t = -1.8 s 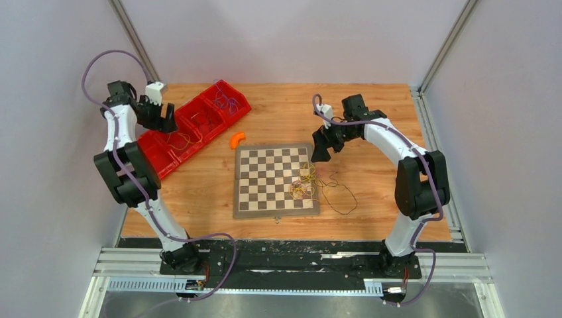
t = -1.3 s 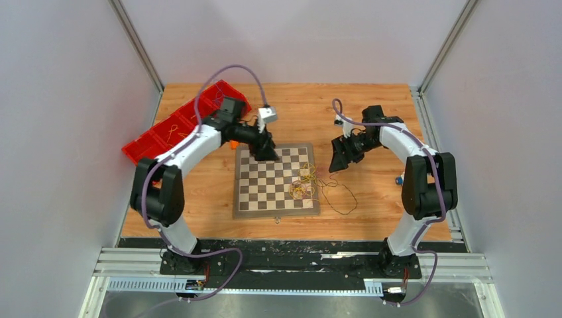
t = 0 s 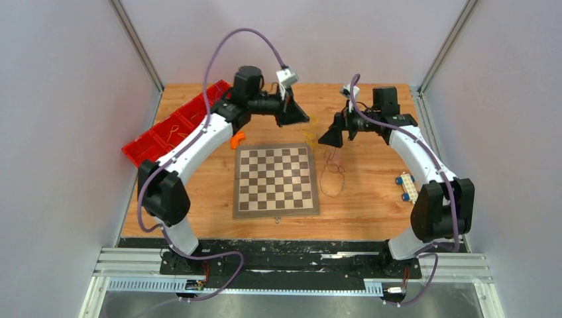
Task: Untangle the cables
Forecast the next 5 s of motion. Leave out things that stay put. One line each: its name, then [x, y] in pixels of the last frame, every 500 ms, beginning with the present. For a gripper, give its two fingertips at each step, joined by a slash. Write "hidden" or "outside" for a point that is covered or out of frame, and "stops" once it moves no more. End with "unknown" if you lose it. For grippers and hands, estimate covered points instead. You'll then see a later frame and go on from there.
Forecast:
yellow cable: [311, 134] [301, 113] [291, 102] [267, 90] [266, 97] [264, 104] [270, 129] [283, 167] [289, 185] stops
dark brown cable: [331, 174] [321, 156] [316, 164] [316, 164] [319, 162] [321, 159] [322, 159] [321, 160] [319, 160] [317, 162] [316, 165]
thin pink cable: [333, 158] [336, 147] [325, 154] [326, 155] [331, 153] [336, 150] [338, 150] [337, 150] [337, 150] [335, 153] [333, 157]
thin pink cable: [334, 164] [336, 149] [313, 165] [313, 165] [322, 160] [331, 154] [334, 153] [333, 154] [334, 154] [326, 161] [318, 167]
robot's left gripper: [310, 121]/[310, 121] [303, 94]/[303, 94] [267, 44]/[267, 44] [210, 8]/[210, 8] [196, 14]/[196, 14] [223, 34]/[223, 34] [210, 101]/[210, 101] [252, 123]/[257, 140] [284, 136]/[284, 154] [285, 149]/[285, 157] [287, 156]/[286, 164]
robot's right gripper: [318, 141]/[328, 129] [288, 127]/[294, 119] [303, 154]/[305, 152] [308, 162]/[310, 160] [310, 166]/[315, 157] [305, 141]/[309, 130] [308, 147]/[308, 146] [292, 153]/[291, 152] [285, 152]/[285, 151] [287, 162]/[286, 159] [285, 165]/[284, 163]

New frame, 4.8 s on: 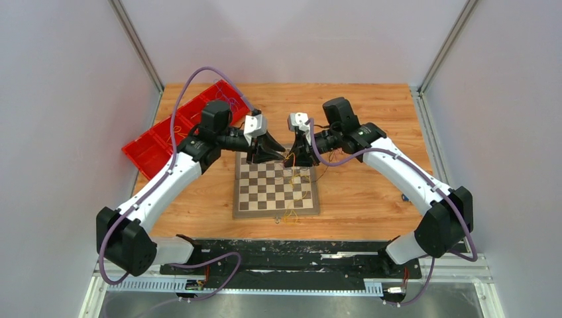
yellow cable: [291, 188] [292, 183] [290, 178] [285, 162] [268, 149] [247, 136] [241, 139] [246, 148] [245, 153] [243, 156] [238, 161]
thin pink cable: [320, 166] [314, 170] [310, 173] [313, 174] [317, 176] [321, 177] stops
robot's left gripper: [285, 151]/[285, 158] [286, 160]/[286, 160] [275, 138]/[275, 138] [262, 121]/[262, 121] [235, 63]/[235, 63] [209, 85]/[209, 85] [224, 126]/[224, 126] [230, 150]/[232, 151] [234, 156]/[241, 157] [238, 158]/[238, 158] [226, 159]/[227, 159]
robot's right gripper: [285, 165]/[284, 163] [287, 166]/[287, 162] [303, 162]/[303, 162] [309, 160]/[310, 158] [322, 170]/[324, 166] [320, 165]/[326, 155] stops

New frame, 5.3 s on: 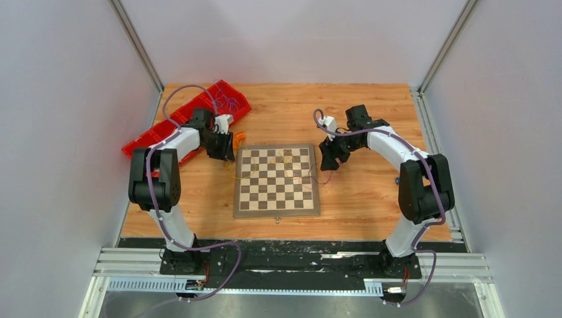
yellow cable: [236, 162] [236, 162] [223, 157] [182, 138] [145, 153] [154, 148] [161, 137] [172, 138] [179, 140] stops
robot's left gripper: [227, 159]/[234, 160] [228, 161]/[232, 162] [214, 160]/[214, 160] [166, 135]/[166, 135] [123, 146]/[123, 146] [148, 146]/[148, 146] [137, 117]/[137, 117] [154, 126]/[154, 126] [187, 133]/[187, 133] [176, 142]/[189, 138] [152, 133]/[169, 134]

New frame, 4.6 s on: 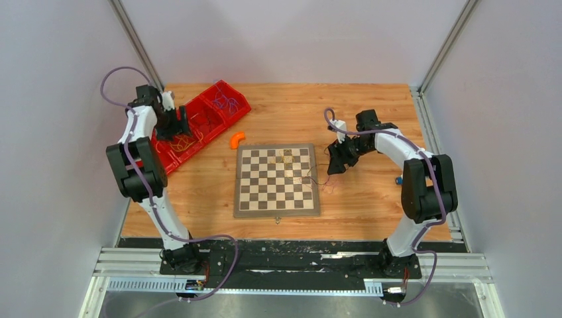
thin pink cable: [335, 165] [336, 164] [336, 162] [336, 162] [336, 162] [336, 162] [337, 161] [339, 158] [340, 156] [340, 156] [319, 131]
robot's left gripper: [175, 139]/[192, 135] [147, 141]/[163, 141] [153, 154]/[164, 155] [164, 143]/[164, 143] [179, 133]/[179, 133] [173, 134]/[187, 135] [181, 104]/[202, 113] [217, 109]/[234, 122] [246, 120]/[258, 133] [245, 115]/[258, 129] [249, 101]/[261, 118]
robot's right gripper: [328, 173]/[336, 165] [327, 163]/[335, 155] [329, 162]/[337, 154] [330, 162]/[338, 155] [330, 164]/[337, 157] [329, 165]/[337, 157] [332, 169]/[342, 160] [342, 161]/[351, 154] [338, 149]/[347, 143] [344, 160]/[345, 160] [333, 107]/[333, 107]

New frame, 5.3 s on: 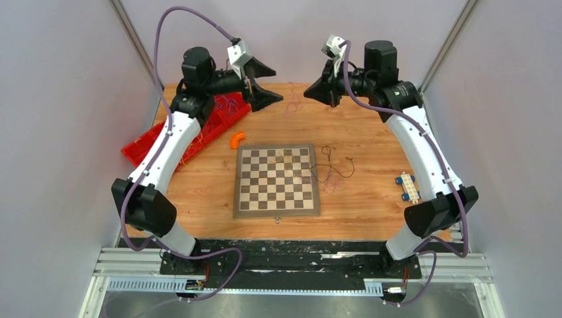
dark brown cable: [332, 166] [332, 166] [332, 166] [332, 166] [332, 166] [332, 166] [332, 166] [332, 166] [327, 164] [312, 159] [307, 157]
thin pink cable: [293, 102] [284, 118] [205, 124] [159, 154] [151, 163] [153, 163] [153, 163] [153, 163] [153, 163] hidden [153, 163]
thin pink cable: [331, 182] [331, 182] [331, 182] [331, 182] [331, 182] [331, 182] [331, 182] [331, 181] [324, 164] [302, 122] [285, 114]
robot's left gripper: [276, 74]/[283, 96] [287, 105]/[288, 113] [207, 114]/[207, 114] [150, 145]/[150, 145] [132, 150]/[149, 147] [170, 121]/[193, 125] [190, 125]/[211, 131] [189, 127]/[211, 132] [190, 116]/[211, 122] [234, 85]/[247, 104] [287, 104]/[288, 108]
robot's right gripper: [305, 94]/[305, 93] [282, 103]/[282, 102] [284, 127]/[293, 108] [294, 136]/[305, 118] [307, 136]/[319, 118] [330, 169]/[338, 160] [331, 178]/[335, 171] [330, 181]/[332, 177] [328, 143]/[329, 142] [307, 92]/[308, 91] [282, 98]/[282, 97]

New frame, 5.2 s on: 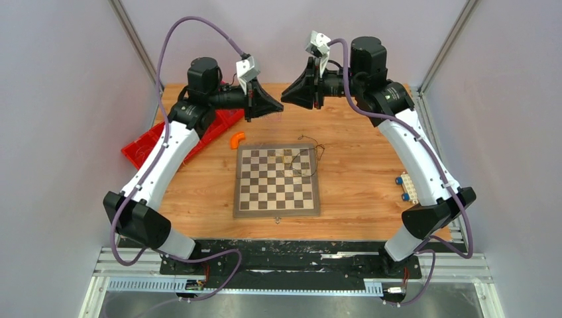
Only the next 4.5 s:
dark brown cable: [307, 157] [307, 157] [307, 157] [307, 157] [307, 157] [307, 157] [307, 157] [307, 157] [307, 157] [307, 143]
thin pink cable: [280, 117] [202, 108] [156, 137] [145, 152] [148, 154] [151, 156] [155, 158] [157, 160] [157, 160] hidden
robot's left gripper: [283, 107]/[283, 107] [202, 91]/[202, 91] [150, 104]/[150, 104] [139, 124]/[139, 124] [126, 99]/[126, 99] [132, 108]/[133, 108] [146, 143]/[157, 142] [144, 117]/[169, 119] [216, 123]/[231, 137] [215, 124]/[232, 137]
robot's right gripper: [282, 98]/[283, 94] [293, 116]/[303, 99] [296, 122]/[307, 103] [299, 127]/[311, 109] [298, 121]/[310, 104] [297, 119]/[309, 102] [299, 122]/[311, 105] [314, 137]/[326, 124] [318, 162]/[330, 155] [314, 150]/[314, 149]

